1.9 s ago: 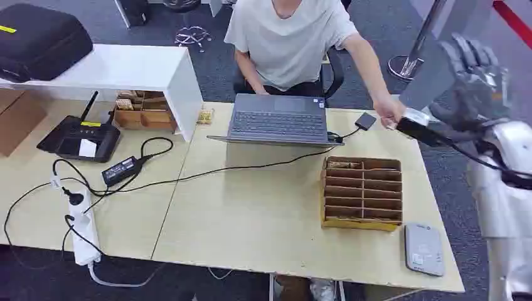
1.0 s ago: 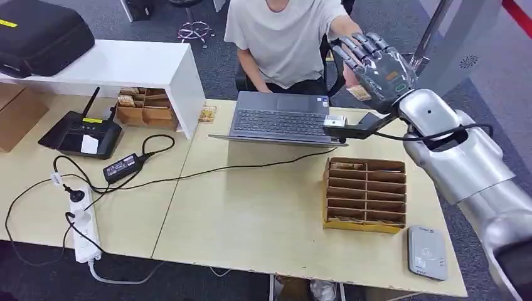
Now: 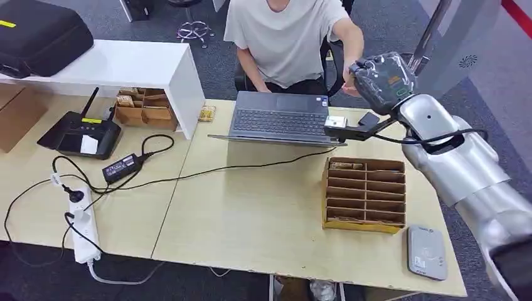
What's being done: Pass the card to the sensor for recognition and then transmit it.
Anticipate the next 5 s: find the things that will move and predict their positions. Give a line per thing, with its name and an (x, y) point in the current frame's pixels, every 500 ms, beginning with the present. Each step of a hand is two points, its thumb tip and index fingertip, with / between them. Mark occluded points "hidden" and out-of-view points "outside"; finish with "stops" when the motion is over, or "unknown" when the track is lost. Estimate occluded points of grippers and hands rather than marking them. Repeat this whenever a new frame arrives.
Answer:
gold card: (357, 85) (365, 89) (394, 133) (386, 152) (379, 162) (396, 188) (402, 199) (406, 204) (411, 210) (430, 217) (438, 223)
robot hand: (356, 82)/(351, 69) (367, 90)/(365, 78) (398, 137)/(397, 126) (390, 156)/(387, 148) (383, 167)/(381, 159) (402, 194)/(400, 186) (409, 204)/(406, 197) (411, 210)/(409, 202) (414, 215)/(413, 208) (433, 222)/(432, 214) (442, 228)/(441, 220)
human hand on the right: (353, 86)/(345, 90) (316, 89)/(315, 94) (295, 90)/(297, 96) (286, 88)/(288, 94) (282, 80)/(281, 88) (281, 71)/(276, 78) (275, 70)/(268, 78) (284, 69)/(278, 73) (294, 67)/(288, 69) (295, 79)/(295, 85) (289, 88)/(291, 95)

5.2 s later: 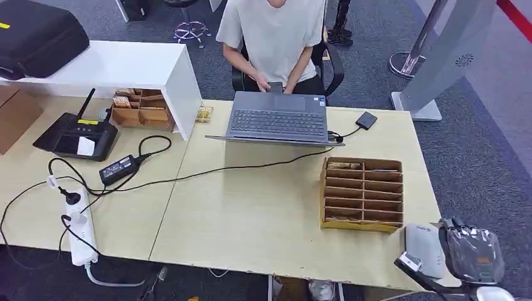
gold card: (438, 225) (435, 230) (433, 236) (430, 237) (429, 232) (434, 190) (432, 161) (402, 108) (330, 55) (292, 57) (271, 66)
robot hand: (441, 230)/(441, 221) (439, 235)/(438, 226) (436, 240)/(434, 232) (433, 241)/(431, 233) (431, 236)/(429, 229) (437, 195)/(437, 187) (435, 167)/(435, 158) (405, 115)/(403, 105) (333, 62)/(327, 49) (294, 65)/(288, 51) (273, 74)/(269, 62)
human hand on the right: (285, 90)/(287, 96) (285, 90)/(287, 96) (286, 90)/(287, 96) (287, 90)/(288, 96) (288, 91)/(289, 96) (288, 91)/(289, 96) (288, 91)/(290, 96) (287, 90)/(289, 96) (294, 83)/(297, 89) (298, 67)/(300, 74) (289, 62)/(286, 70)

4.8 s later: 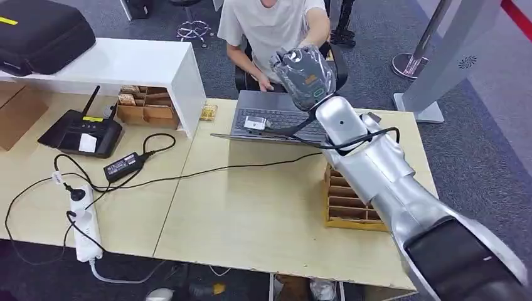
gold card: (277, 61) (262, 74) (258, 82) hidden (222, 100) (213, 106) (206, 111) stops
robot hand: (278, 70)/(274, 57) (267, 81)/(262, 70) (259, 89)/(256, 78) (255, 95)/(244, 75) (288, 93)/(272, 59) (344, 81)/(329, 39) (396, 76)/(388, 23) (378, 110)/(369, 63) (359, 158)/(352, 120) (365, 184)/(359, 148) (370, 209)/(367, 176)
human hand on the right: (293, 57)/(290, 66) (284, 69)/(280, 77) (276, 78)/(273, 86) (265, 85)/(263, 92) (242, 87)/(236, 92) (248, 71)/(243, 78) (283, 62)/(278, 72) (285, 84)/(286, 91) stops

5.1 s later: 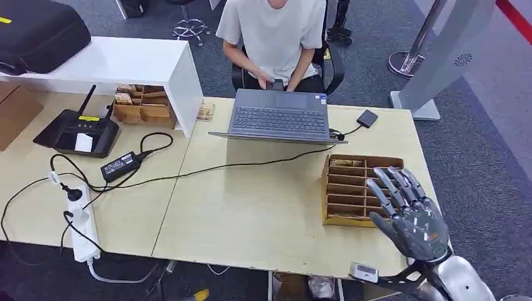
robot hand: (372, 215)/(368, 181) (371, 218)/(364, 182) (373, 225)/(360, 181) (375, 238)/(365, 190) (376, 241)/(369, 191) (382, 238)/(368, 191) (387, 237)/(369, 192) (388, 238)/(372, 194) (390, 235)/(376, 191) (387, 230)/(375, 186) (385, 229)/(373, 185)
human hand on the right: (288, 87)/(288, 93) (288, 87)/(288, 93) (288, 87)/(288, 93) (288, 87)/(288, 93) (288, 87)/(288, 93) (288, 87)/(288, 93) (288, 87)/(288, 93) (288, 87)/(288, 93) (288, 87)/(288, 93) (288, 87)/(288, 93) (306, 82)/(308, 91)

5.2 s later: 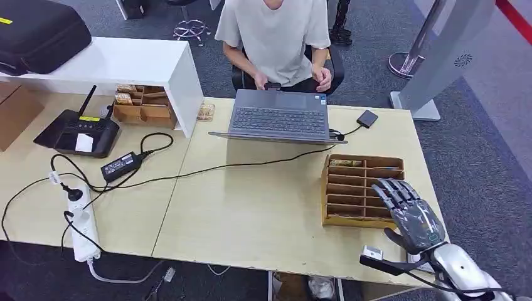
gold card: hidden hidden hidden hidden hidden hidden (386, 234) (382, 221) (375, 149) (358, 92) (306, 97)
cardboard divider box: (364, 191) (364, 191) (364, 191) (364, 191) (368, 197) (372, 204) stops
robot hand: (385, 229)/(373, 185) (386, 230)/(375, 186) (391, 238)/(381, 195) (396, 244)/(388, 207) (395, 238)/(389, 221) (394, 236)/(387, 229) (395, 238)/(386, 232) (392, 224)/(384, 218) (383, 151)/(380, 141) (373, 92)/(372, 77) (355, 86)/(349, 65)
human hand on the right: (317, 79)/(318, 90) (268, 3)/(269, 0) (266, 3)/(268, 0) (266, 4)/(269, 0) (268, 4)/(272, 0) (270, 4)/(274, 0) (269, 2)/(273, 0) (277, 8)/(279, 7) (303, 33)/(300, 41) (317, 57)/(309, 70) (283, 70)/(277, 81)

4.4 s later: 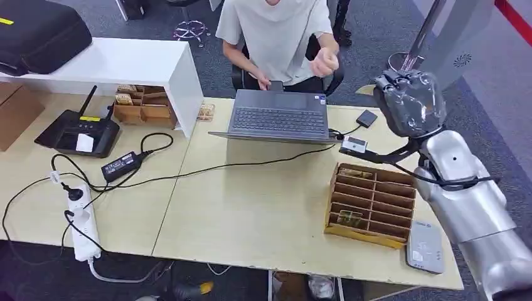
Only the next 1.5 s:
gold card: (368, 91) (316, 96) (264, 101) (212, 106)
robot hand: (377, 93)/(377, 80) (359, 88)/(354, 68) (341, 82)/(331, 55) (322, 76)/(308, 43)
human hand on the right: (323, 54)/(316, 68) (290, 67)/(283, 79) (256, 80)/(251, 90) (222, 93)/(219, 101)

